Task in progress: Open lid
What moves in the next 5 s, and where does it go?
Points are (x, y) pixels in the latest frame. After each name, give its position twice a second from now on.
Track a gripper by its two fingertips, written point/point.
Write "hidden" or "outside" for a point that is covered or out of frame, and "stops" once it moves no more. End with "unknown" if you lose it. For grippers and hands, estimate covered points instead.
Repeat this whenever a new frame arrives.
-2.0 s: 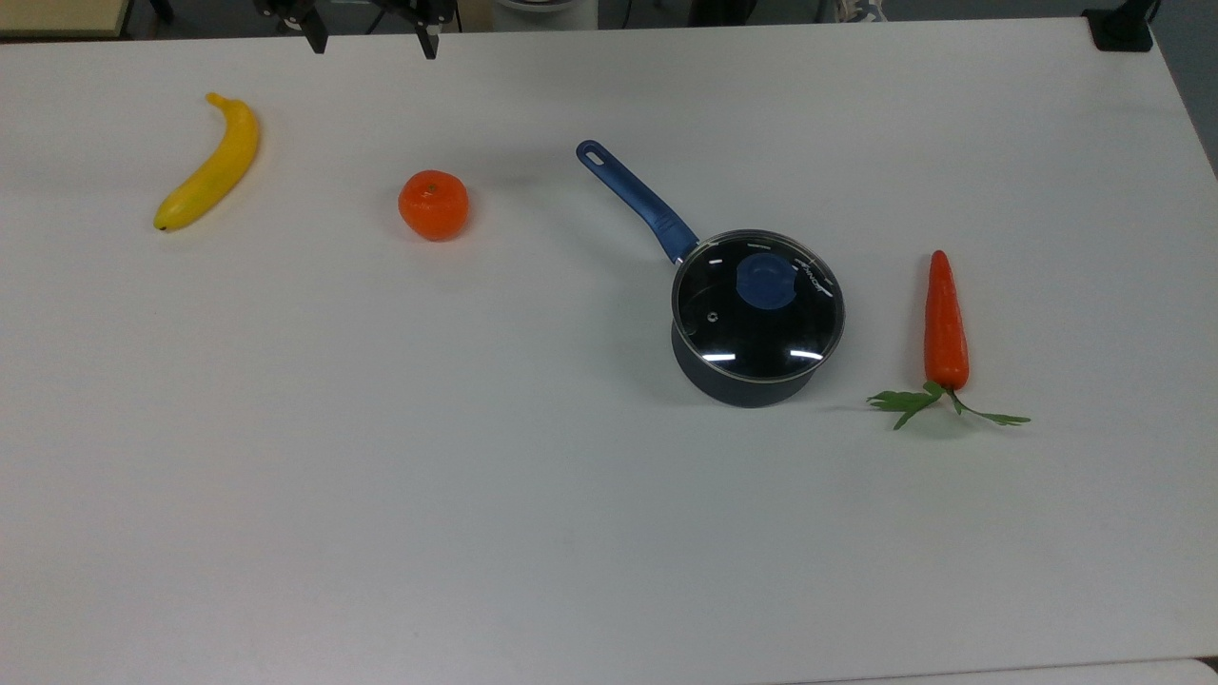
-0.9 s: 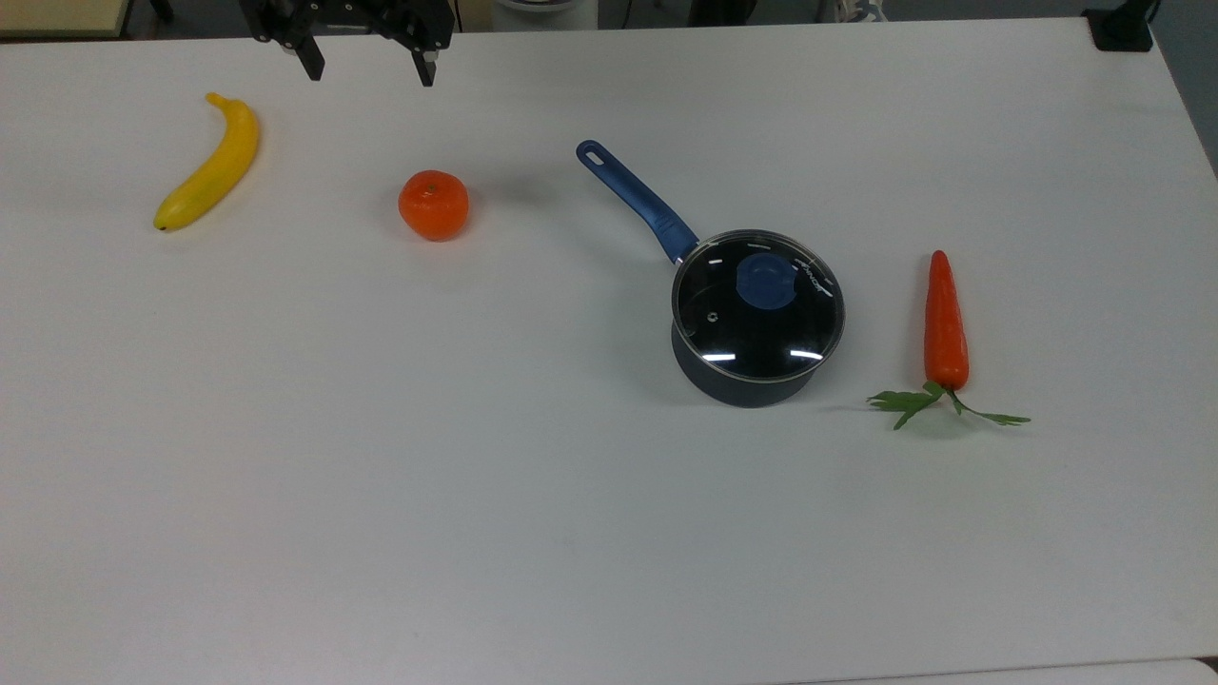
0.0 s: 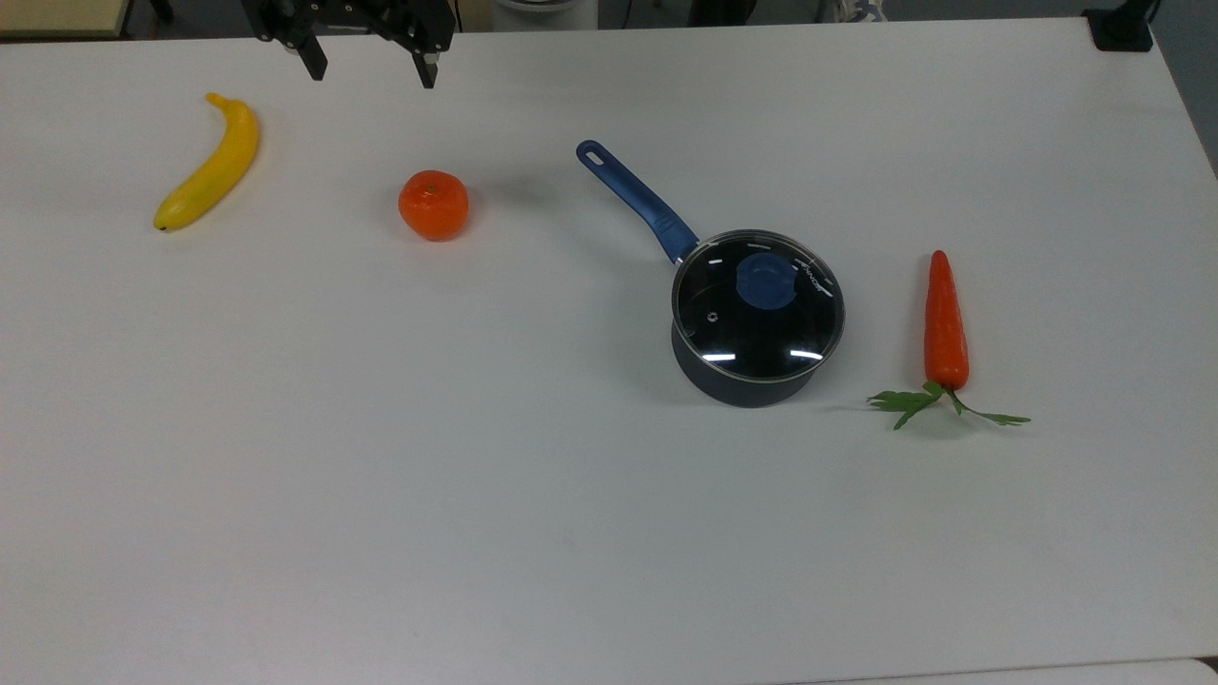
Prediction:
gripper: (327, 73)/(426, 80) (323, 70)/(424, 78) (334, 68)/(436, 72) (382, 105)/(486, 107) (493, 151)/(597, 151) (567, 192)/(670, 194) (652, 224)/(752, 224) (721, 264)/(816, 260) (721, 279)/(813, 276) (729, 287)/(793, 285) (733, 286)/(792, 284)

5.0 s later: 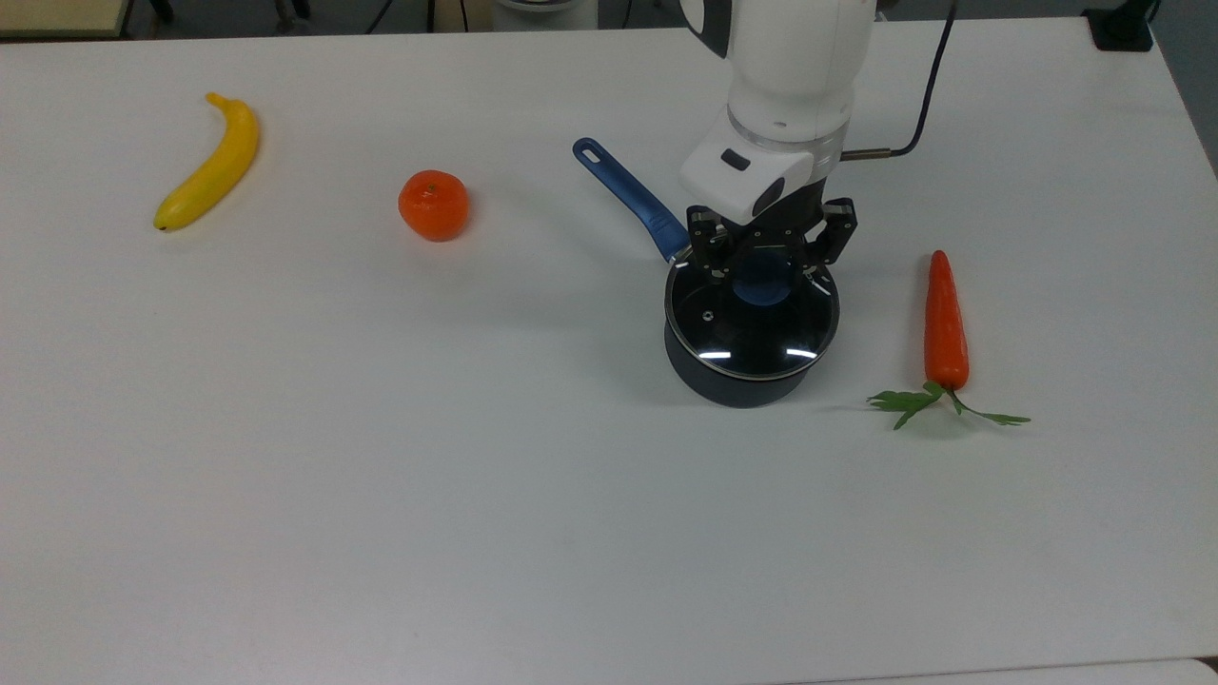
glass lid with blue knob: (752, 304) (724, 253) (533, 257) (383, 276) (385, 296) (393, 309) (406, 328) (410, 339) (428, 339) stops
gripper: (733, 285)/(793, 283) (713, 225)/(779, 223) (486, 226)/(552, 235) (344, 244)/(401, 259) (346, 270)/(401, 286) (360, 283)/(413, 298) (373, 307)/(425, 322) (377, 318)/(428, 333) (400, 317)/(450, 331) (393, 307)/(470, 328) (363, 253)/(448, 276)

